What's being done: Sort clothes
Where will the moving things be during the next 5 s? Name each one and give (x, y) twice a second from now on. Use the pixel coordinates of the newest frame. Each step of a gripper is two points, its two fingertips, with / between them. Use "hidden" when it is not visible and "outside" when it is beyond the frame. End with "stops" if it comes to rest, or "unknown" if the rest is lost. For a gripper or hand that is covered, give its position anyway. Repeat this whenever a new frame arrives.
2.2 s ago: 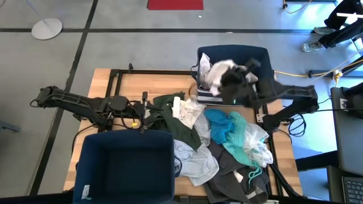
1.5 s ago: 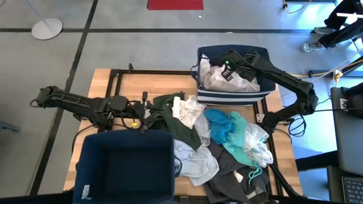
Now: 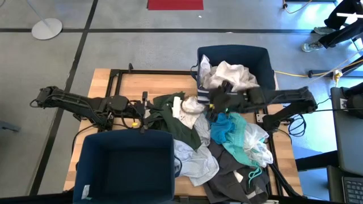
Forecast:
small cream garment: (188, 111) (188, 111) (187, 111) (187, 110) (185, 109) (185, 109) (185, 109) (188, 108) (193, 99) (208, 85) (224, 70)
robot's right gripper: (203, 103)/(208, 93) (194, 121)/(199, 110) (192, 124)/(195, 114) (186, 117)/(190, 109) (186, 113)/(191, 105) (189, 109)/(190, 108) (190, 108)/(190, 108) (193, 107)/(194, 106) (200, 97)/(200, 96) (220, 69)/(221, 68) (234, 55)/(236, 54)

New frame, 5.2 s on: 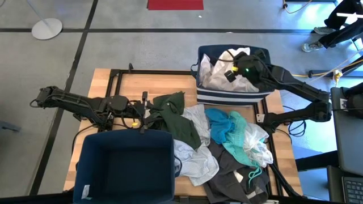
bright blue garment: (219, 125) (219, 125) (219, 125) (219, 125) (219, 125) (219, 125) (219, 125) (219, 125) (218, 123) (210, 118) (191, 115)
robot's left gripper: (164, 111)/(163, 119) (164, 111)/(163, 119) (164, 111)/(163, 119) (164, 112)/(163, 119) (164, 112)/(163, 119) (164, 112)/(163, 119) (163, 112)/(163, 119) (163, 112)/(163, 119) (164, 112)/(163, 119) (161, 108)/(161, 116) (151, 99)/(150, 107)
robot's right gripper: (236, 58)/(237, 57) (235, 62)/(236, 61) (233, 68)/(240, 63) (224, 85)/(231, 78) (217, 118)/(221, 109) (215, 126)/(221, 117) (224, 125)/(230, 118) (224, 130)/(229, 123) (225, 121)/(225, 120) (215, 113)/(216, 112) (202, 104)/(203, 103)

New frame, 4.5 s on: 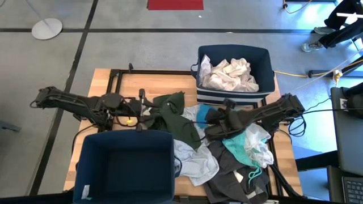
bright blue garment: (210, 118) (191, 115) (176, 120) (166, 136) (157, 152) (151, 160) stops
robot's left gripper: (161, 108)/(161, 116) (151, 99)/(150, 107) (140, 93)/(139, 102) (137, 92)/(137, 101) (138, 93)/(137, 101) (140, 94)/(139, 103) (147, 99)/(146, 107) (162, 108)/(161, 116) (164, 110)/(164, 117) stops
robot's right gripper: (215, 113)/(216, 112) (202, 104)/(203, 103) (179, 108)/(179, 107) (158, 136)/(158, 134) (151, 147)/(150, 144) (162, 143)/(162, 131) (202, 127)/(206, 115) (215, 126)/(220, 116) (200, 139)/(203, 129) (203, 141)/(204, 131) (228, 140)/(233, 131)

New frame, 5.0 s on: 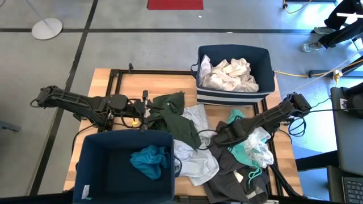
turquoise shorts with white lining: (247, 142) (247, 141) (247, 140) (247, 138) (245, 133) (233, 127) (207, 119) (181, 111) (169, 124) (157, 138) (145, 151)
robot's left gripper: (164, 110)/(164, 117) (164, 110)/(164, 118) (164, 110)/(164, 118) (164, 110)/(164, 118) (164, 110)/(164, 118) (164, 110)/(164, 118) (163, 108)/(162, 116) (146, 97)/(146, 106) (136, 89)/(136, 98) stops
robot's right gripper: (228, 140)/(233, 131) (236, 140)/(241, 132) (235, 141)/(240, 133) (234, 136)/(236, 133) (236, 131)/(237, 129) (222, 125)/(223, 123) (209, 116)/(210, 114) (187, 119)/(188, 117) (177, 126)/(177, 123) (156, 144)/(155, 141) (156, 155)/(155, 150)

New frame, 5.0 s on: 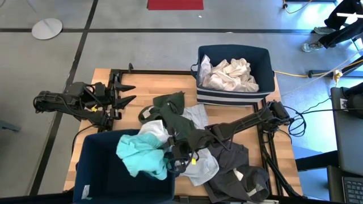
turquoise shorts with white lining: (145, 151) (142, 165) (140, 171) stops
dark green garment: (170, 119) (170, 119) (170, 119) (170, 119) (170, 119) (170, 119) (170, 119) (170, 118) (171, 117) (173, 115) (176, 112)
robot's left gripper: (136, 88)/(136, 96) (137, 89)/(137, 97) (144, 96)/(144, 103) (151, 100)/(151, 107) stops
robot's right gripper: (156, 155)/(155, 150) (164, 150)/(162, 137) (196, 136)/(198, 124) (214, 137)/(217, 126) (202, 145)/(203, 135) (189, 146)/(190, 137) (187, 142)/(188, 132) (187, 136)/(187, 135) (192, 128)/(192, 127) (201, 113)/(201, 113) (200, 102)/(200, 102)

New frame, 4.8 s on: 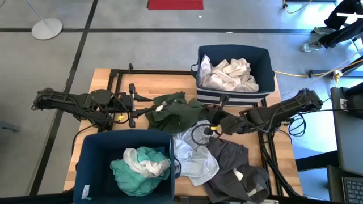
dark green garment: (175, 113) (178, 110) (181, 104) (181, 102) (164, 111) (153, 127) (162, 139) stops
robot's left gripper: (153, 101)/(153, 109) (153, 101)/(153, 109) (153, 101)/(154, 108) (150, 96)/(151, 103) (140, 82)/(142, 90) (139, 82)/(140, 90) (141, 85)/(142, 92) (143, 88)/(145, 96) (147, 93)/(148, 100) (153, 97)/(154, 104) (155, 98)/(156, 105)
robot's right gripper: (200, 107)/(201, 107) (199, 96)/(199, 95) (193, 89)/(194, 88) (193, 85)/(193, 84) (162, 92)/(163, 91) (150, 140)/(149, 140) (157, 150)/(155, 146) (177, 138)/(176, 128) (204, 132)/(204, 123) (201, 140)/(202, 132) (188, 136)/(190, 129)

